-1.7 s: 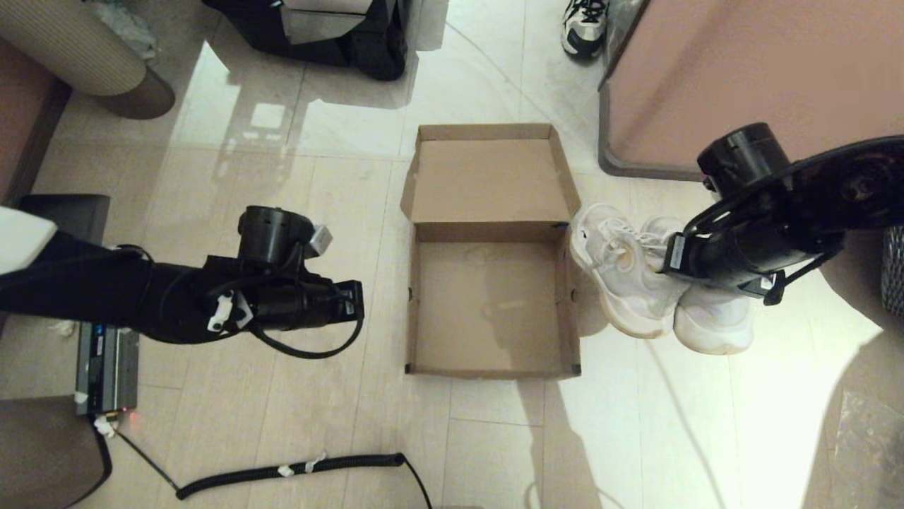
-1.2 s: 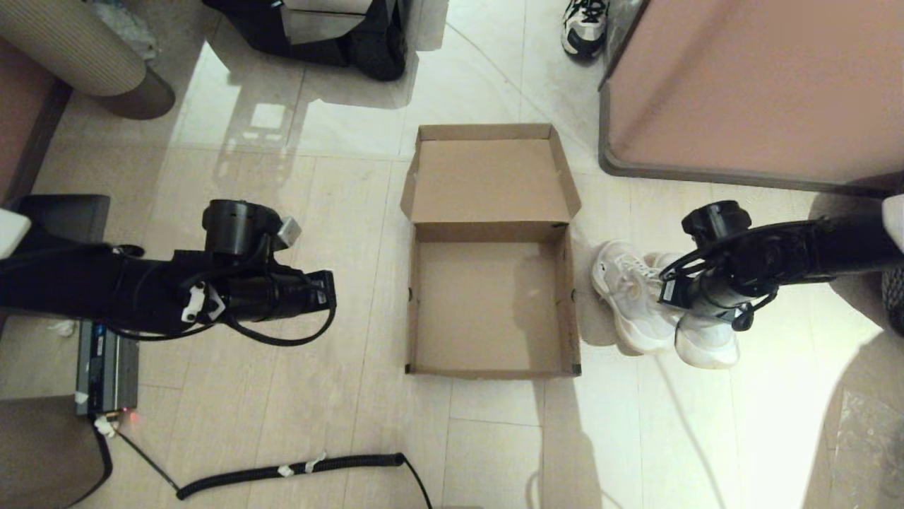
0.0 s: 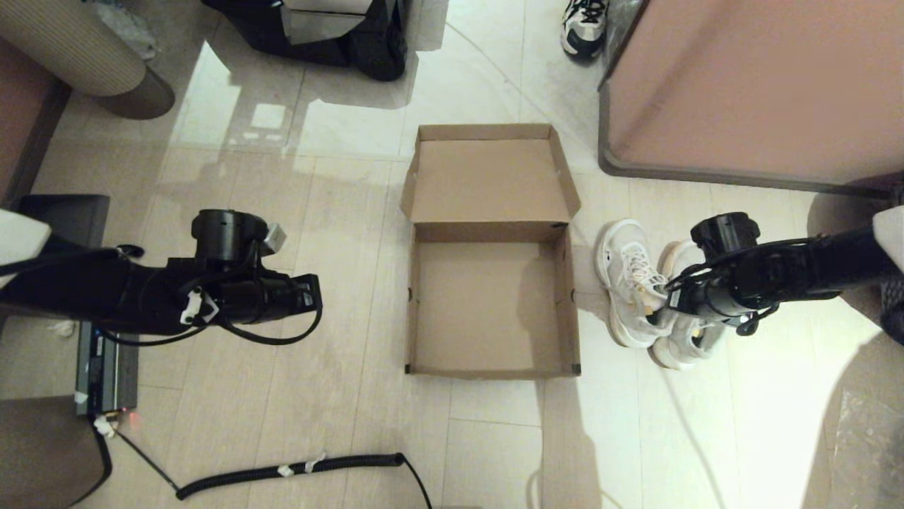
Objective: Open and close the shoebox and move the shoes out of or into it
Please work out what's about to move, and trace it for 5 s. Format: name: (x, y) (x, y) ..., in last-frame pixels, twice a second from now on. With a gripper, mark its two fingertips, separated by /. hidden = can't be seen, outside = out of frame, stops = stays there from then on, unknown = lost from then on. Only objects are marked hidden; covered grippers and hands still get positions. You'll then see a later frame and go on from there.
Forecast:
brown cardboard shoebox: (492, 257) (492, 257) (492, 257) (492, 257) (492, 257) (492, 257) (492, 259) (492, 260) (494, 270) stops
robot's left gripper: (311, 304)/(312, 304) (309, 308)/(311, 307) (304, 301)/(306, 300) (298, 289)/(299, 288) (292, 283)/(294, 282) (292, 276)/(293, 275) (291, 274)/(293, 274) (284, 272)/(286, 272) stops
robot's right gripper: (664, 302)/(701, 313) (611, 302)/(613, 302) (565, 329)/(567, 329) (536, 351)/(538, 351) (528, 363)/(530, 363) (528, 373)/(530, 373) (530, 384)/(532, 383) (525, 375)/(527, 375) (528, 390)/(529, 390) (533, 414)/(534, 413) (531, 392)/(533, 392)

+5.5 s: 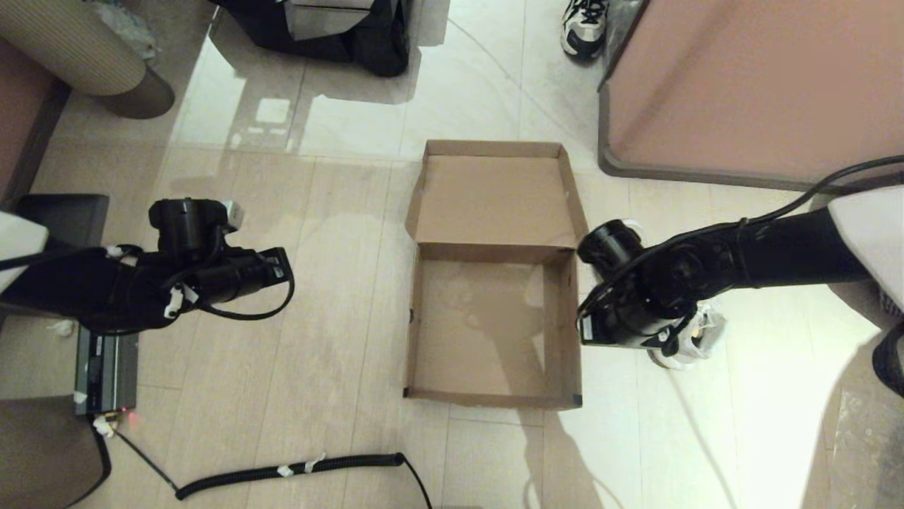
white sneaker: (631, 283) (631, 283) (632, 282) (634, 277) (634, 276) (635, 280) (636, 284) (637, 286) (638, 287) (640, 285) (651, 273)
white sneaker: (688, 305) (688, 305) (688, 305) (688, 305) (688, 305) (688, 305) (688, 305) (688, 305) (686, 305) (685, 303) (707, 297)
robot's right gripper: (598, 341)/(602, 341) (628, 315)/(666, 323) (649, 308)/(698, 324) (654, 299)/(706, 319) (660, 291)/(716, 313) (663, 297)/(719, 318) (659, 322)/(715, 342) (649, 324)/(703, 344) (648, 327)/(682, 341) (655, 324)/(675, 332) (680, 308)/(699, 316)

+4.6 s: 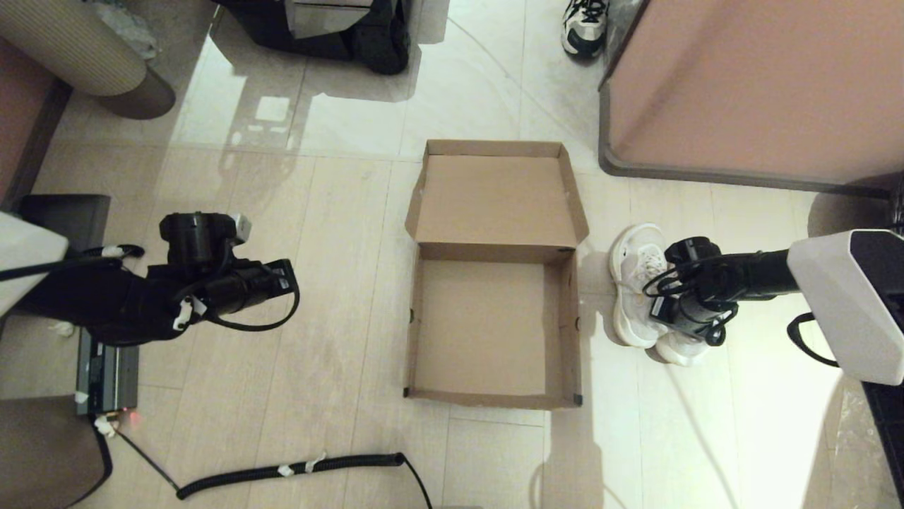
white sneaker: (640, 284) (654, 270) (611, 270) (555, 273) (505, 306) (482, 324) (475, 328) stops
white sneaker: (685, 303) (712, 296) (675, 301) (622, 309) (575, 331) (545, 336) (534, 333) (529, 331) stops
robot's left gripper: (283, 284)/(284, 283) (280, 283)/(282, 283) (285, 290)/(287, 289) (287, 291)/(288, 291) (286, 288)/(288, 287) (280, 283)/(282, 283) (279, 281)/(281, 281) (278, 280)/(280, 280) (278, 276)/(279, 276) (280, 264)/(281, 263) (314, 224)/(315, 223)
robot's right gripper: (660, 321)/(678, 329) (684, 305)/(703, 313) (665, 297)/(686, 306) (591, 314)/(612, 323) (534, 352)/(554, 358) (516, 360)/(534, 361) (501, 366)/(517, 367) (492, 360)/(508, 361) (484, 360)/(513, 362) (481, 358)/(526, 362) (525, 310)/(540, 315)

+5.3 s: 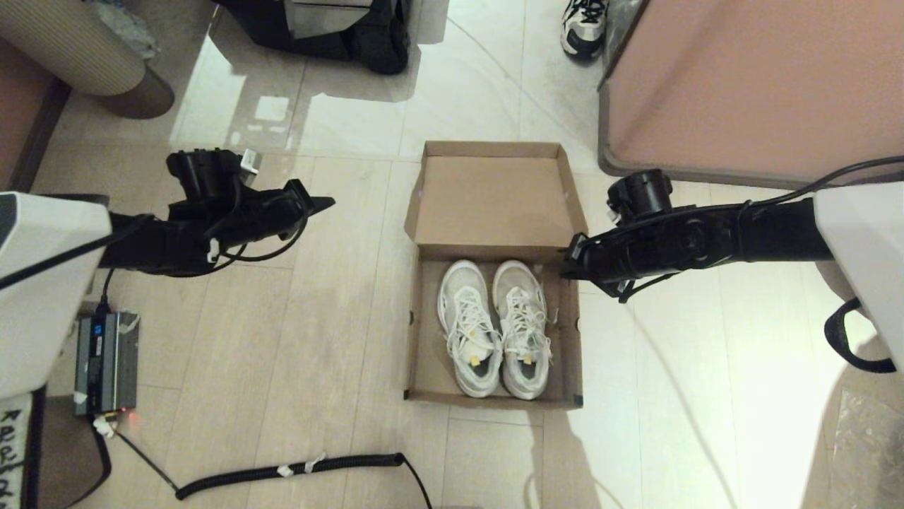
brown cardboard shoebox: (494, 279) (494, 279) (494, 279) (494, 279) (494, 279) (496, 281) (497, 288) (502, 302) (505, 316) stops
white sneaker: (470, 328) (470, 328) (470, 328) (470, 328) (470, 328) (470, 330) (472, 338) (480, 354) (480, 368) (472, 373) (472, 373)
white sneaker: (523, 329) (523, 329) (523, 329) (523, 329) (523, 329) (522, 332) (524, 340) (532, 353) (533, 368) (525, 377) (525, 376)
robot's left gripper: (328, 208)/(329, 207) (364, 232)/(364, 231) (380, 240)/(381, 240) (401, 247)/(402, 247) (411, 253)/(412, 253) (415, 264)/(416, 263) (418, 274)/(419, 274) (417, 299)/(418, 298) stops
robot's right gripper: (559, 270)/(560, 271) (597, 235)/(598, 236) (609, 233)/(609, 234) (585, 235)/(585, 236) (574, 241)/(574, 242) (565, 246)/(565, 247) (563, 250)/(563, 251) (565, 255)/(565, 256) (570, 282)/(571, 284) (585, 292)/(586, 293) (587, 280)/(588, 281)

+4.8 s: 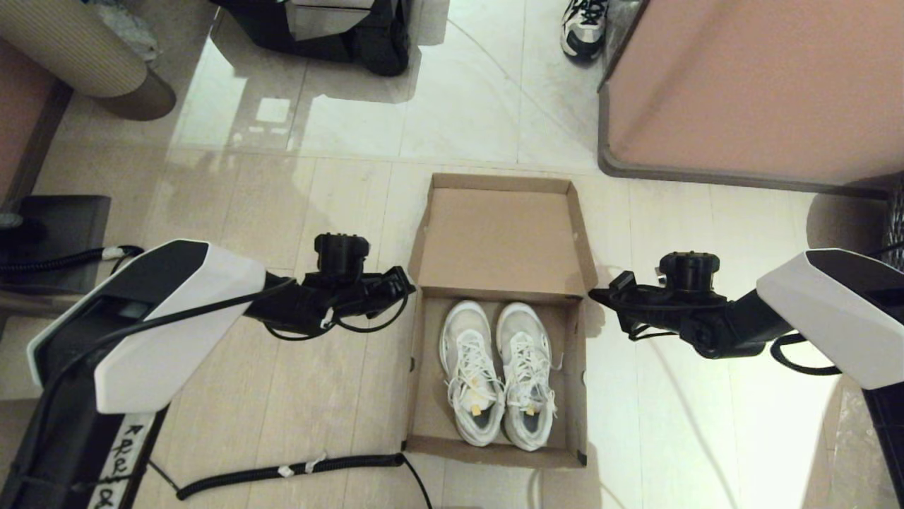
brown cardboard shoebox: (501, 321) (501, 321) (501, 321) (504, 312) (508, 301) (512, 293) (516, 290) (520, 291) (521, 294) (523, 300) (525, 306)
robot's left gripper: (411, 294)/(412, 294) (412, 297)/(413, 296) (414, 299)/(415, 298) (416, 301)/(417, 300) (417, 302)/(418, 302) (417, 304)/(419, 303) (417, 303)/(418, 303) (416, 295)/(416, 294) (385, 275)/(386, 274) (367, 196)/(368, 195) (405, 182)/(406, 181)
robot's right gripper: (590, 289)/(590, 291) (581, 264)/(581, 265) (572, 264)/(572, 266) (579, 250)/(579, 252) (583, 251)/(583, 252) (584, 243)/(584, 244) (587, 231)/(586, 233) (591, 220)/(591, 221) (598, 210)/(597, 211) (612, 197)/(611, 199) (622, 197)/(622, 200)

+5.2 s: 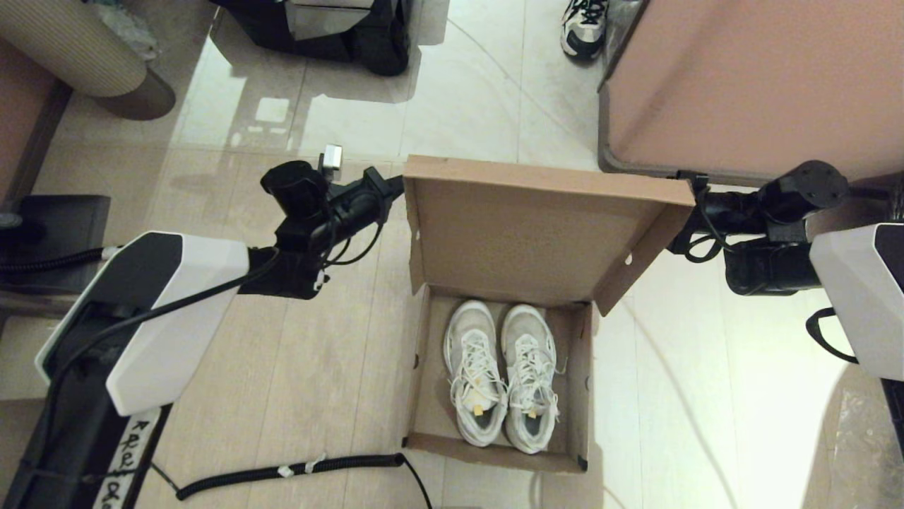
brown cardboard shoebox: (525, 308) (525, 314) (524, 325) (515, 362) (504, 381) stops
robot's left gripper: (417, 182)/(418, 181) (427, 179)/(427, 178) (436, 216)/(436, 215) (434, 272)/(434, 271) (423, 328)/(423, 327) (407, 265)/(407, 265) (393, 160)/(392, 159) (346, 101)/(346, 101) (337, 221)/(338, 221) (379, 294)/(380, 294) (394, 308)/(396, 308)
robot's right gripper: (623, 204)/(622, 207) (620, 213)/(620, 215) (621, 213)/(620, 216) (622, 222)/(622, 224) (622, 222)/(621, 224) (625, 192)/(624, 194) (685, 93)/(683, 94) (724, 79)/(723, 81) (671, 203)/(672, 203) (616, 324)/(617, 325) (610, 347)/(612, 348)

